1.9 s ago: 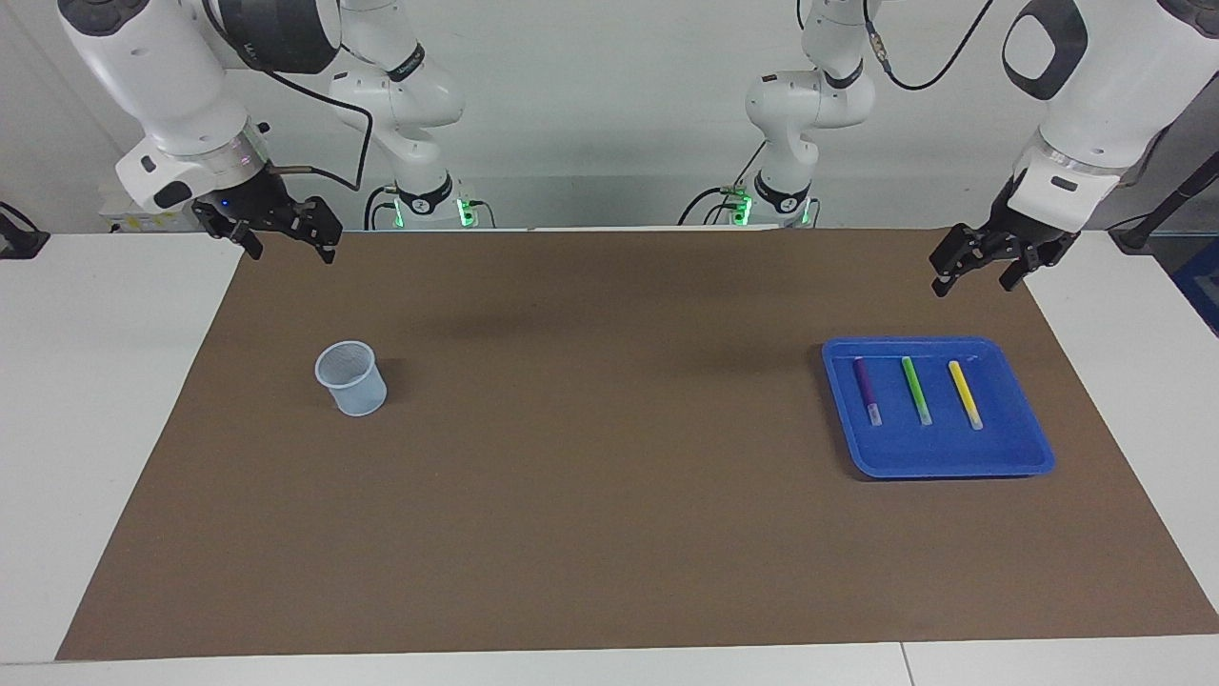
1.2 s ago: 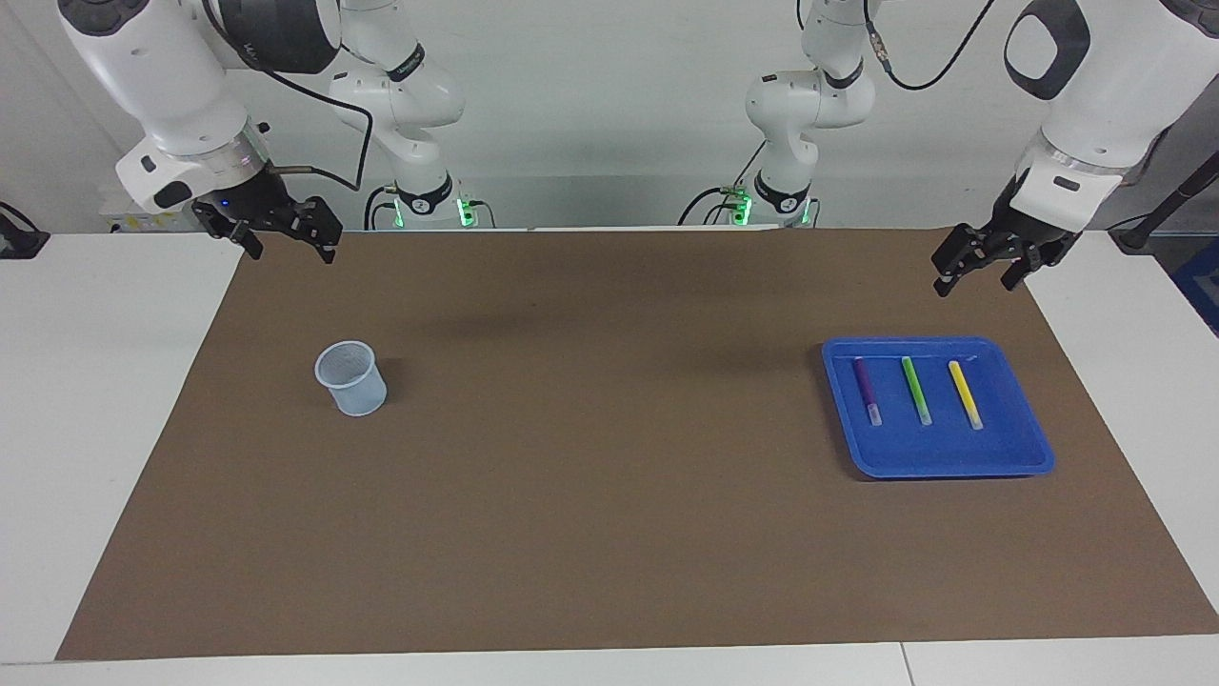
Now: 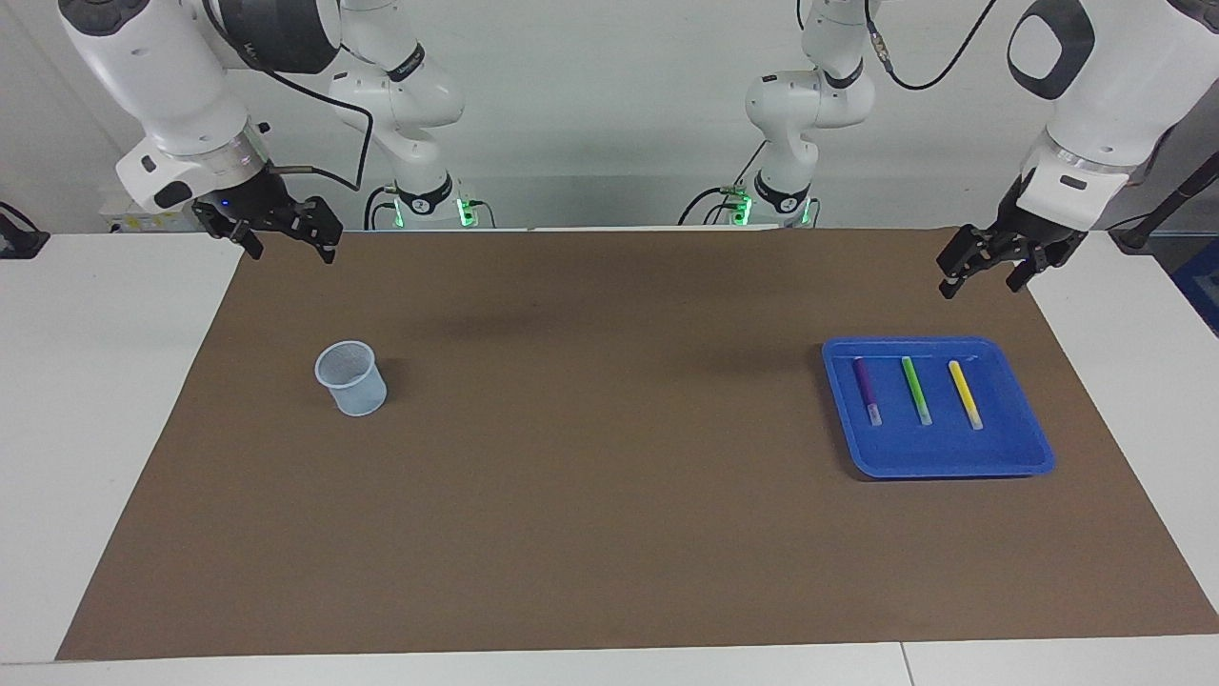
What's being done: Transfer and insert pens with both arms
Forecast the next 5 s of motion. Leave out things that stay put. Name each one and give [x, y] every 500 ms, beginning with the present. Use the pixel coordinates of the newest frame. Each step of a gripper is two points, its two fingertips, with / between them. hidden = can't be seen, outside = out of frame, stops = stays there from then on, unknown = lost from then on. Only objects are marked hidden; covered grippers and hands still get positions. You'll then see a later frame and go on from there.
robot's left gripper: [951, 292]/[1013, 286] [936, 316]/[995, 309] [925, 336]/[980, 329] [904, 360]/[959, 355] [896, 362]/[950, 358] [891, 364]/[944, 362] [885, 368]/[937, 366] [871, 377]/[920, 374] [857, 395]/[906, 393] [852, 390]/[895, 388] [853, 389]/[891, 388]

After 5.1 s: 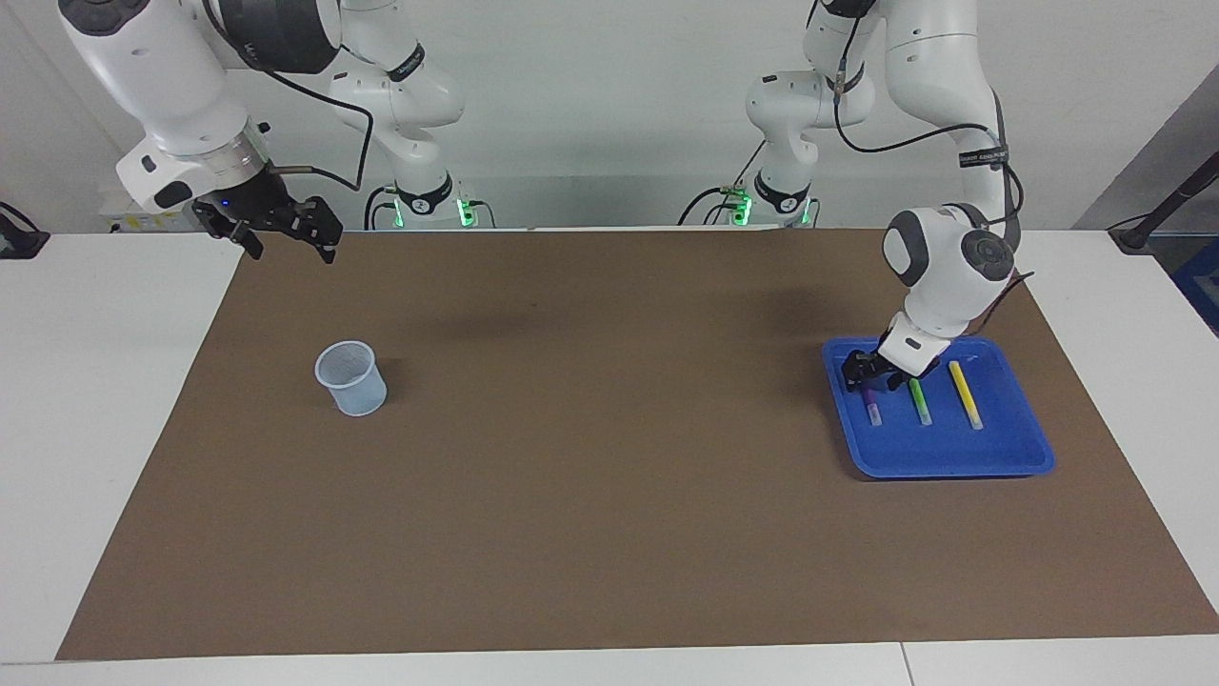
purple pen: [869, 391] [869, 391] [869, 391] [870, 391] [871, 391] [875, 392] [892, 387] [907, 374] [903, 365] [884, 347] [857, 320]
robot's left gripper: [852, 390]/[891, 388] [854, 393]/[884, 391] [861, 394]/[878, 392] [865, 394]/[874, 393] [865, 395]/[874, 394] [869, 396]/[877, 395] [888, 391]/[895, 388] [906, 380]/[911, 374] [907, 376]/[908, 368] [887, 355]/[884, 347] [849, 335]/[845, 327]
robot's right gripper: [262, 254]/[329, 258] [262, 254]/[329, 258] [262, 254]/[329, 258] [262, 254]/[329, 258] [262, 254]/[329, 258] [262, 254]/[329, 258] [262, 254]/[329, 258] [262, 254]/[329, 258] [273, 254]/[341, 256] [353, 260]/[413, 247] [437, 270]/[487, 250]

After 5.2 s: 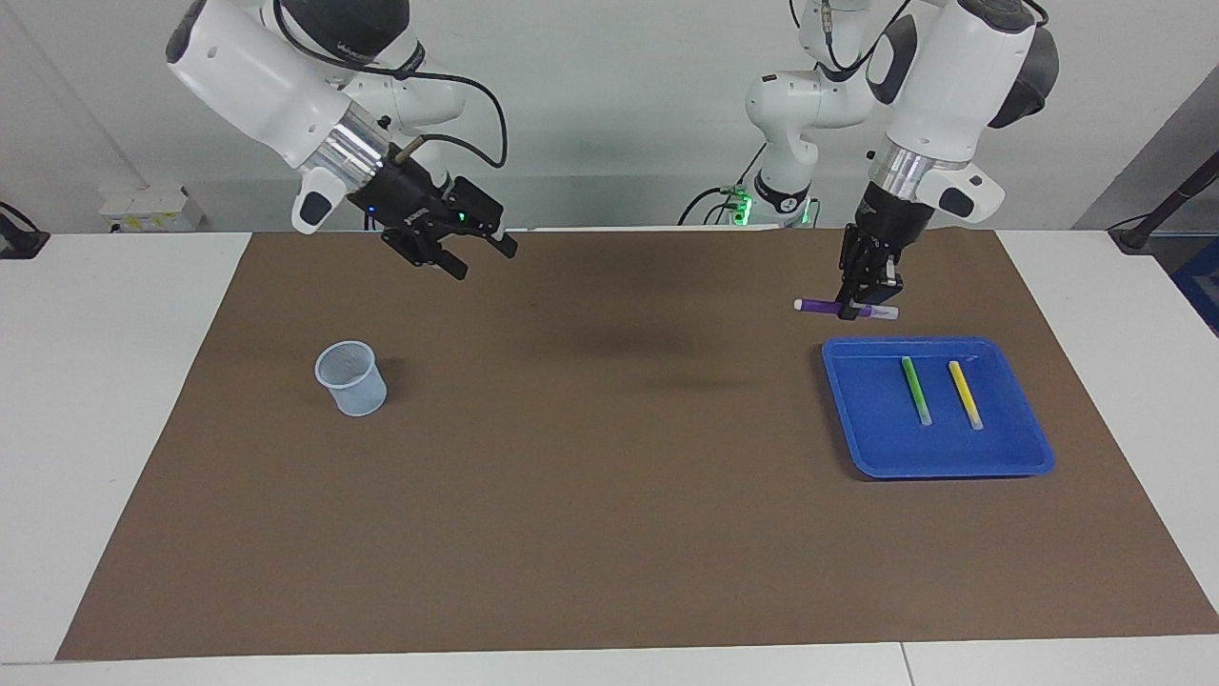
purple pen: [846, 309] [820, 286] [789, 279] [779, 274] stops
robot's left gripper: [848, 315]/[845, 307] [821, 293]/[817, 285] [791, 286]/[787, 279] [780, 282]/[776, 274] [779, 279]/[775, 272] [779, 278]/[775, 271] [780, 277]/[776, 270] [780, 276]/[777, 269] [782, 274]/[777, 267] stops
robot's right gripper: [470, 274]/[516, 253] [589, 269]/[622, 257] [645, 277]/[673, 272] [691, 281]/[717, 280] [721, 258]/[748, 251] [727, 270]/[748, 266] [730, 270]/[749, 267] [738, 271]/[748, 269] stops

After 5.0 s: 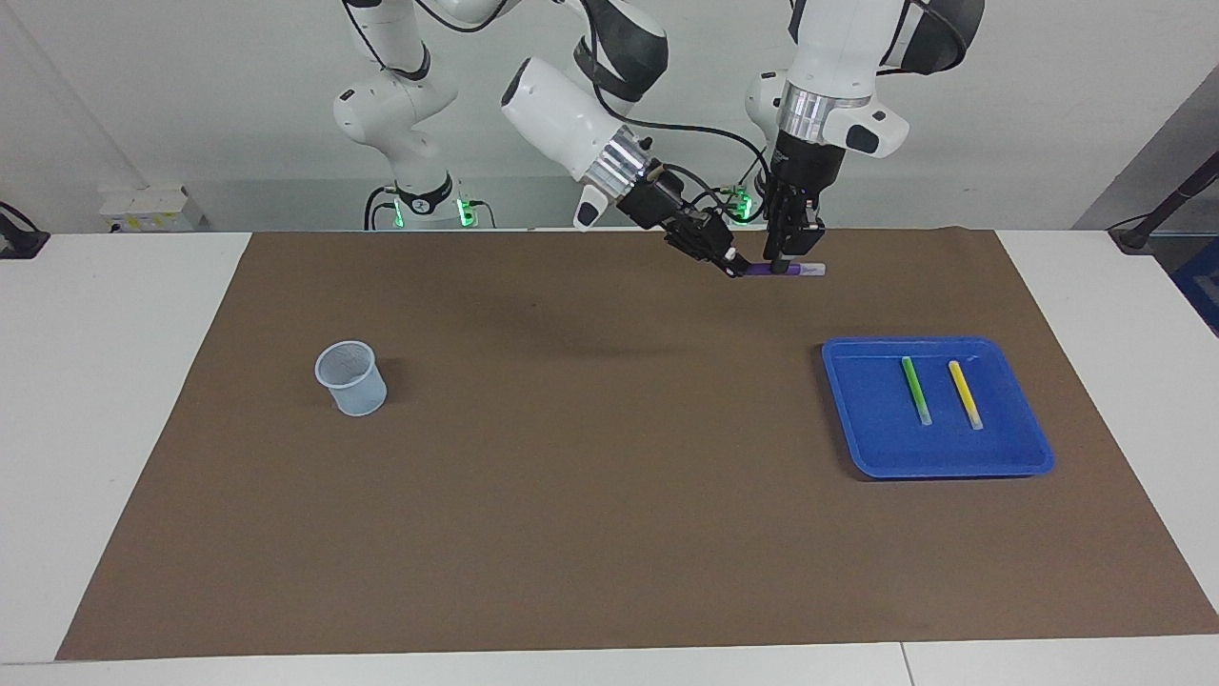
purple pen: [775, 269] [755, 279] [648, 309] [519, 317] [402, 328] [350, 357] [354, 374] [352, 383] stops
robot's left gripper: [780, 272]/[773, 259] [781, 270]/[773, 254] [783, 264]/[783, 252] [816, 261]/[825, 251] [887, 260]/[903, 253] [913, 266]/[931, 262] [919, 297]/[938, 294] [931, 339]/[953, 334] [937, 362]/[959, 357] [934, 387]/[957, 383] [927, 396]/[955, 392]
robot's right gripper: [740, 272]/[746, 271] [724, 284]/[731, 282] [632, 314]/[642, 311] [509, 324]/[520, 320] [399, 324]/[410, 318] [343, 361]/[354, 355] [359, 373]/[369, 367] [325, 372]/[351, 358] [331, 356]/[387, 326] [430, 336]/[485, 313] [479, 319]/[532, 305]

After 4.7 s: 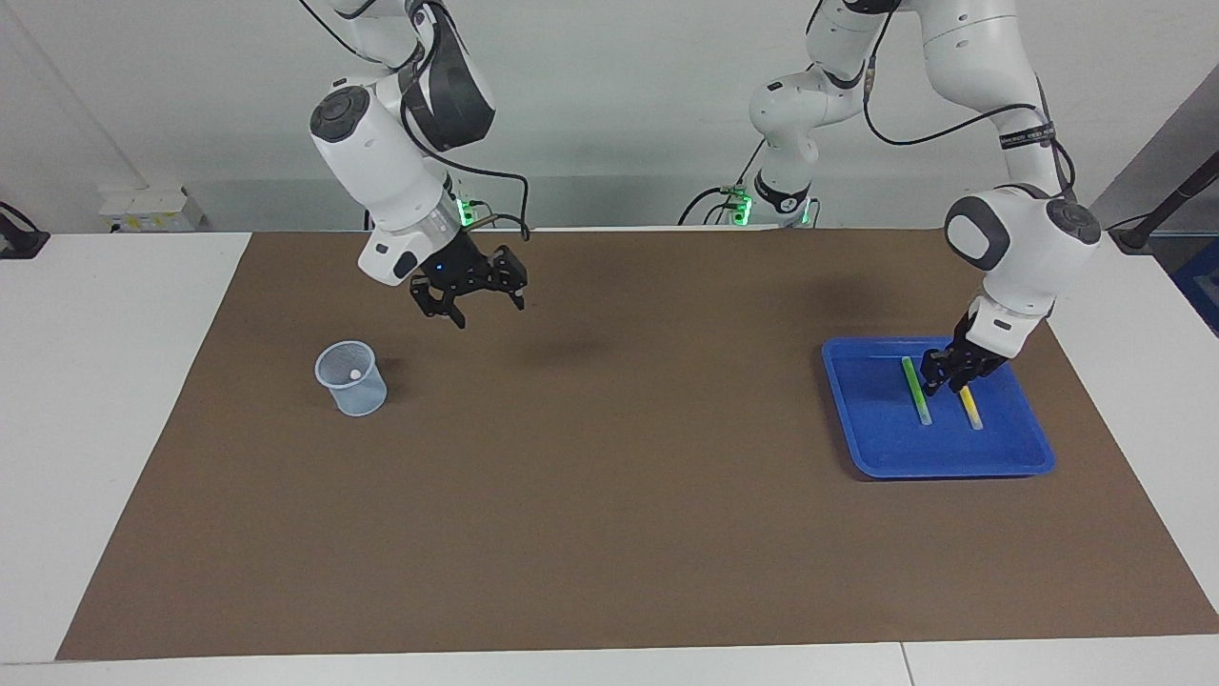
green pen: [916, 391] [916, 391] [916, 391] [916, 391] [918, 391] [920, 389] [914, 385] [911, 374] [909, 353] [878, 321] [844, 300]
robot's left gripper: [931, 393]/[956, 389] [924, 398]/[953, 395] [916, 402]/[945, 399] [913, 403]/[936, 401] [919, 403]/[934, 401] [923, 402]/[931, 401] [914, 398]/[922, 396] [918, 389]/[924, 385] [919, 368]/[922, 361] [896, 328]/[895, 321] [855, 304]/[851, 297]
robot's right gripper: [467, 324]/[520, 307] [482, 319]/[535, 305] [482, 319]/[535, 305] [499, 317]/[549, 306] [512, 313]/[562, 305] [539, 306]/[588, 297] [549, 310]/[597, 304] [551, 311]/[598, 305] [580, 301]/[623, 294] [607, 290]/[644, 285] [653, 284]/[687, 277]

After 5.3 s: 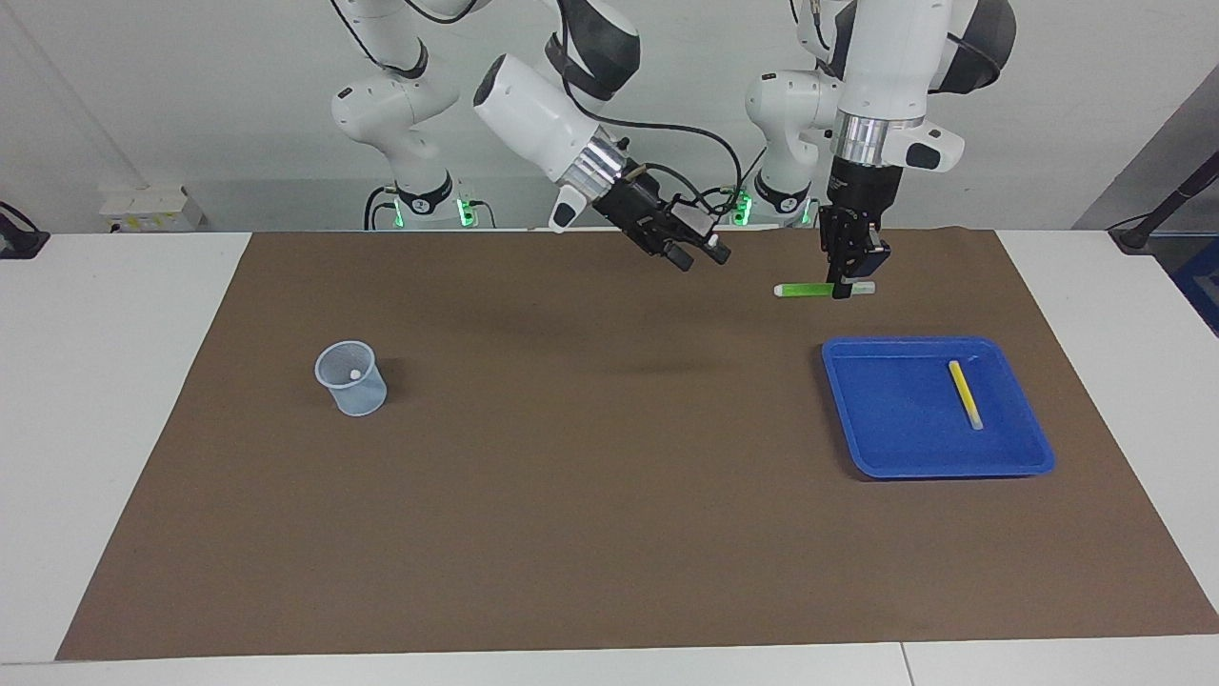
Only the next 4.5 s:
green pen: [825, 290] [797, 277] [786, 273] [785, 272] [786, 272] [788, 272] [789, 272] [789, 272] [787, 272] [775, 279]
robot's left gripper: [843, 297]/[837, 290] [810, 284]/[806, 278] [801, 282]/[797, 276] stops
robot's right gripper: [689, 268]/[723, 261] [715, 256]/[752, 246] [733, 266]/[763, 256] [744, 271]/[759, 266] [745, 273]/[757, 270] [746, 276]/[754, 274] stops

